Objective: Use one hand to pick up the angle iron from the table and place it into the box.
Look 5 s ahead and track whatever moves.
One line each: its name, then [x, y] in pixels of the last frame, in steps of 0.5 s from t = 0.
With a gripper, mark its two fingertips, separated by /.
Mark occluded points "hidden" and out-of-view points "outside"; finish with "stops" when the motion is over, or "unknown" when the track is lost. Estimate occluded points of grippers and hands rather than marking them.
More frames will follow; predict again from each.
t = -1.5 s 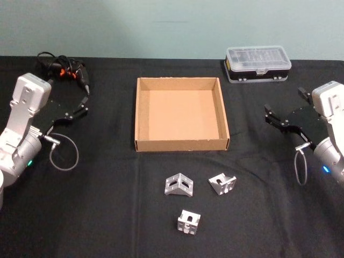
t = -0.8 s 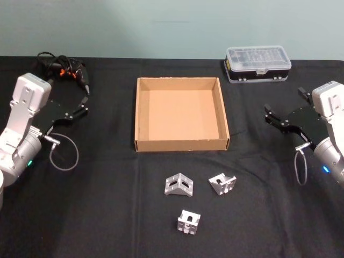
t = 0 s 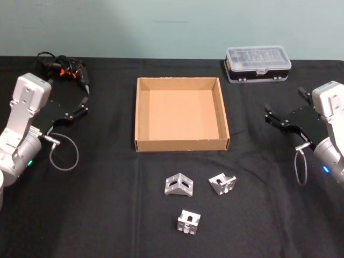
robot's right gripper: [267, 108]/[299, 91] [267, 108]/[299, 91] [275, 91]/[308, 74] [278, 67]/[309, 42] [261, 71]/[282, 36] [247, 112]/[251, 73] [243, 144]/[238, 105] [240, 176]/[229, 139] [239, 190]/[224, 154] [238, 194]/[222, 159] [234, 197]/[217, 163]

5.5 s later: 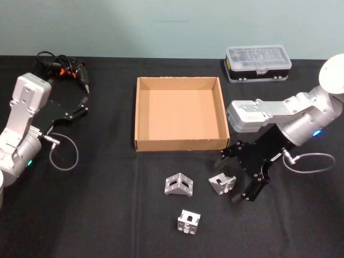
silver metal angle bracket: [222, 184] [222, 184] [221, 183] [217, 180] [212, 173] [198, 139] [194, 100] [196, 105] [199, 109] [197, 121] [197, 121]
robot's right gripper: [236, 200]/[219, 167] [234, 203]/[217, 170] [226, 188]/[217, 167] [219, 183]/[217, 177] [217, 180]/[215, 178] [197, 139]/[197, 136] [194, 99]/[194, 96] [194, 107]/[194, 105] [196, 112]/[196, 109] [195, 117]/[196, 103] [195, 117]/[200, 90]

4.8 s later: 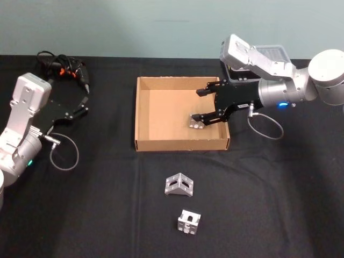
robot's right gripper: [195, 117]/[199, 95] [195, 113]/[202, 84] [199, 97]/[208, 65] [207, 115]/[214, 77] [207, 153]/[213, 114] [202, 193]/[206, 155] [201, 219]/[202, 180] [198, 233]/[197, 192] [196, 241]/[194, 201] [193, 245]/[192, 205] [191, 246]/[189, 207]

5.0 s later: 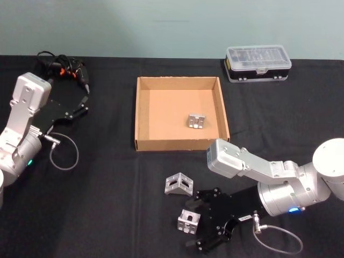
silver metal angle bracket: [189, 222] [188, 221] [188, 220] [185, 209] [181, 162] [183, 106] [179, 93] [171, 97] [162, 102] [155, 106] [155, 106]
robot's right gripper: [191, 246]/[189, 207] [187, 240]/[187, 214] [188, 228]/[188, 220] [187, 219]/[187, 214] [178, 169]/[179, 164] [183, 106]/[185, 101] [179, 94]/[181, 90] [170, 102]/[172, 98] [167, 103]/[169, 99] [164, 107]/[170, 95] [162, 111]/[173, 87]

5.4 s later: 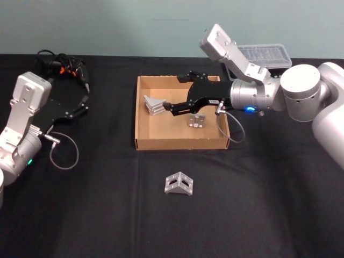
silver metal angle bracket: [179, 185] [179, 185] [179, 185] [179, 185] [179, 185] [179, 185] [179, 185] [179, 185] [179, 185] [180, 183] [178, 173]
robot's right gripper: [166, 107]/[179, 81] [178, 99]/[192, 69] [197, 142]/[207, 107] [195, 174]/[203, 139] [196, 190]/[203, 156] [190, 199]/[195, 165] [183, 200]/[188, 166] [177, 201]/[182, 168] [174, 200]/[179, 168] [176, 190]/[180, 173] [178, 188]/[181, 173]

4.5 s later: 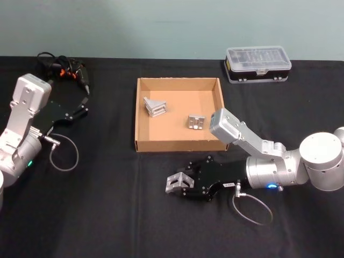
silver metal angle bracket: [180, 183] [178, 173] [179, 142] [181, 96] [177, 104] [173, 111] [171, 122] [171, 131] stops
robot's right gripper: [176, 190]/[180, 173] [178, 188]/[181, 173] [173, 139]/[178, 124] [177, 104]/[183, 91] [165, 114]/[170, 100] [165, 120]/[170, 107] [167, 125]/[172, 110] [164, 130]/[175, 103] [172, 107]/[187, 79] [218, 80]/[243, 59] [242, 82]/[270, 64]

